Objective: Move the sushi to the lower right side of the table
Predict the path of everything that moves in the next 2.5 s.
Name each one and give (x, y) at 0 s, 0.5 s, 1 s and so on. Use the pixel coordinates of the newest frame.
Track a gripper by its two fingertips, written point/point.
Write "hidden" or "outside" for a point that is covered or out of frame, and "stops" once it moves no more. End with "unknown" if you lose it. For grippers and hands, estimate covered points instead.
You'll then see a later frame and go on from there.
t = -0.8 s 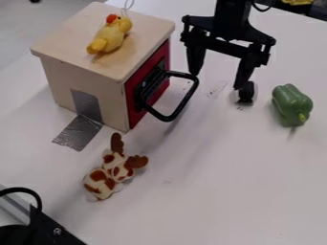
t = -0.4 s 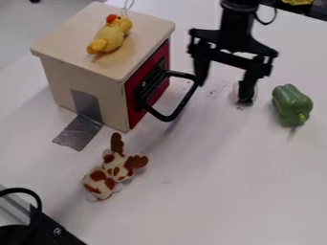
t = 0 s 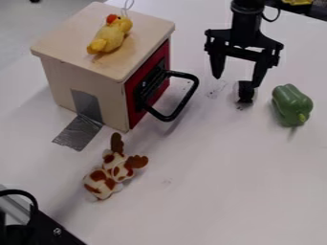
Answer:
black and white sushi: (245, 93) (245, 93) (243, 92) (242, 91) (231, 127) (222, 169)
black robot gripper: (217, 78)/(255, 87) (228, 87)/(262, 95) (228, 93)/(255, 99) (226, 94)/(252, 101) (214, 130)/(244, 141) (204, 171)/(233, 185)

